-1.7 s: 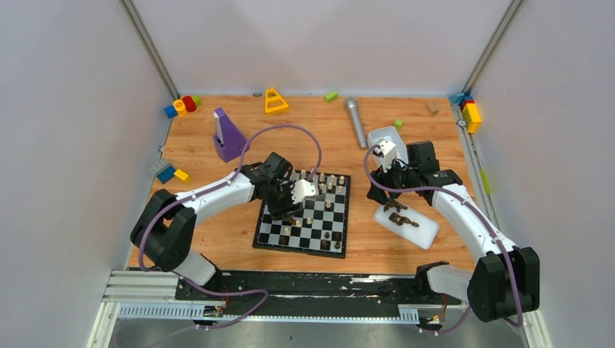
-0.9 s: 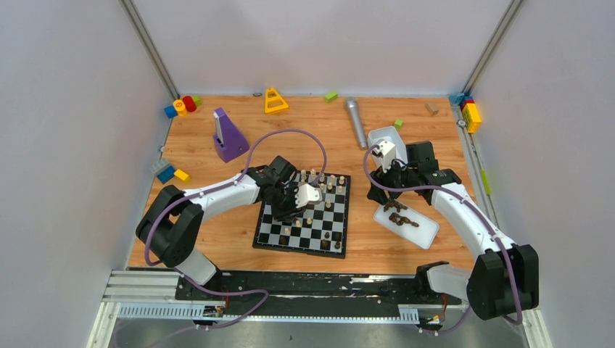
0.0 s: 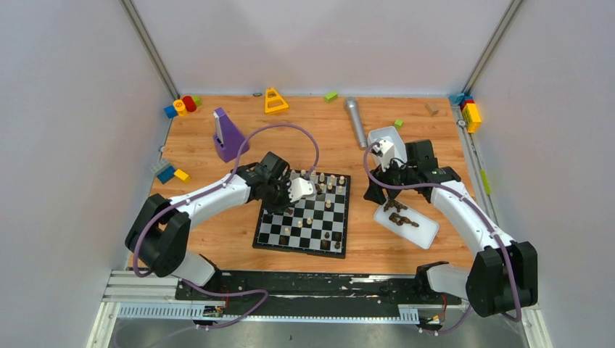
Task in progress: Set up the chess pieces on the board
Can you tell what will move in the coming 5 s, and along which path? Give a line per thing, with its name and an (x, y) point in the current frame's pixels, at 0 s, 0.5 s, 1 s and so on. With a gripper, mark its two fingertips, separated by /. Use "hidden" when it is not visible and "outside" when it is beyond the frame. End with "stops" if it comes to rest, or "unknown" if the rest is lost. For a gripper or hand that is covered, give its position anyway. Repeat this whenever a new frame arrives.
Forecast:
dark brown chess piece: (289, 211) (294, 198) (298, 190) (300, 188) (304, 187) (316, 186) stops
robot's left gripper: (283, 208)/(284, 211) (290, 201)/(291, 204) (297, 188)/(298, 190) (296, 187)/(298, 189) (294, 183)/(298, 189) (300, 174)/(304, 194) (313, 177)/(312, 194) (317, 177)/(317, 189) (318, 180)/(317, 190) (318, 185)/(318, 189) (307, 190)/(307, 193)
robot's right gripper: (364, 196)/(374, 187) (330, 189)/(335, 183) (311, 184)/(315, 180) (302, 187)/(305, 186) (302, 189)/(303, 188) (318, 183)/(318, 182) (321, 188)/(321, 186) (321, 188)/(321, 187) (321, 188)/(321, 187) (321, 188)/(321, 187) (328, 184)/(329, 178)

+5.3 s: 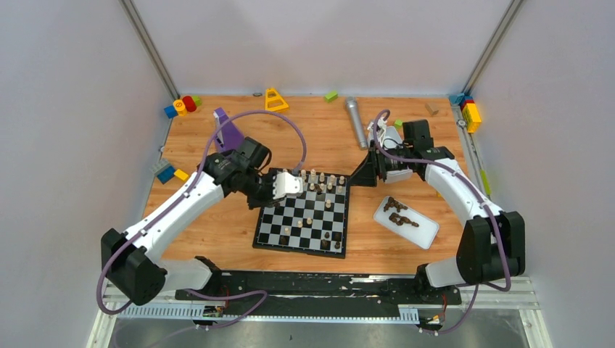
robot's left gripper: (273, 202)/(273, 206) (264, 223)/(263, 227) (268, 232)/(268, 236) (271, 233)/(271, 237) (272, 234)/(272, 238) (273, 233)/(273, 242) (276, 216)/(277, 233) (253, 179)/(265, 196) (227, 168)/(246, 180) stops
robot's right gripper: (347, 182)/(350, 176) (353, 181)/(357, 174) (355, 181)/(359, 174) (355, 182)/(359, 174) (355, 181)/(359, 174) (355, 182)/(359, 175) (355, 182)/(360, 175) (325, 213)/(329, 202) (311, 225)/(314, 213) (308, 222)/(308, 219) (295, 185)/(295, 183)

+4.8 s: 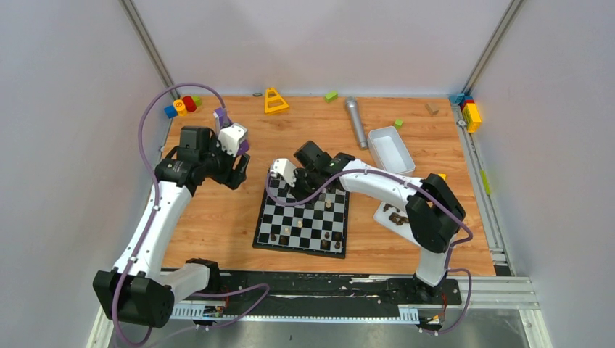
robot's right gripper: (300, 202)/(301, 199) (294, 181)/(295, 179) (294, 182)/(295, 180) stops

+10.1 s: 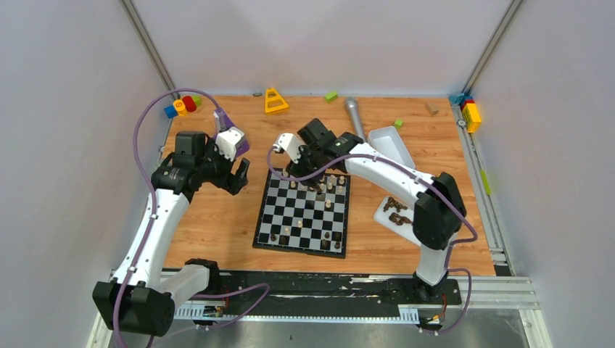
dark brown chess piece: (319, 190) hidden hidden hidden hidden hidden hidden hidden hidden (295, 211) (295, 211)
robot's left gripper: (226, 167)/(246, 181) (234, 168)/(253, 183) (234, 169)/(253, 184) (234, 170)/(253, 185) (234, 171)/(253, 186) (236, 171)/(254, 186) (243, 166)/(259, 184) (244, 158)/(260, 179) (244, 160)/(260, 180) (243, 161)/(260, 182) (246, 166)/(261, 186)
robot's right gripper: (304, 184)/(309, 172) (317, 196)/(320, 190) (316, 194)/(321, 188) (316, 192)/(321, 186) (318, 190)/(319, 188) (315, 191)/(316, 189) (297, 206)/(298, 203) (281, 206)/(281, 205) (283, 210)/(283, 206) (299, 179)/(302, 173) (320, 185)/(323, 180)

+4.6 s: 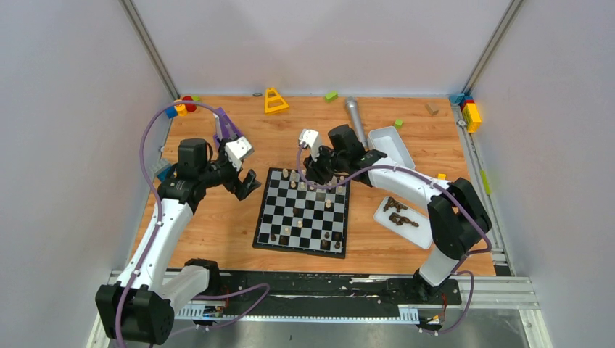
robot's right gripper: (306, 178)/(309, 171) (322, 187)/(325, 182) (322, 185)/(325, 180) (322, 183)/(323, 181) (322, 184)/(324, 182) (321, 186)/(323, 184) (319, 186)/(323, 180) (321, 185)/(327, 176) (325, 204)/(330, 194) (327, 205)/(328, 202) (312, 183)/(313, 181)

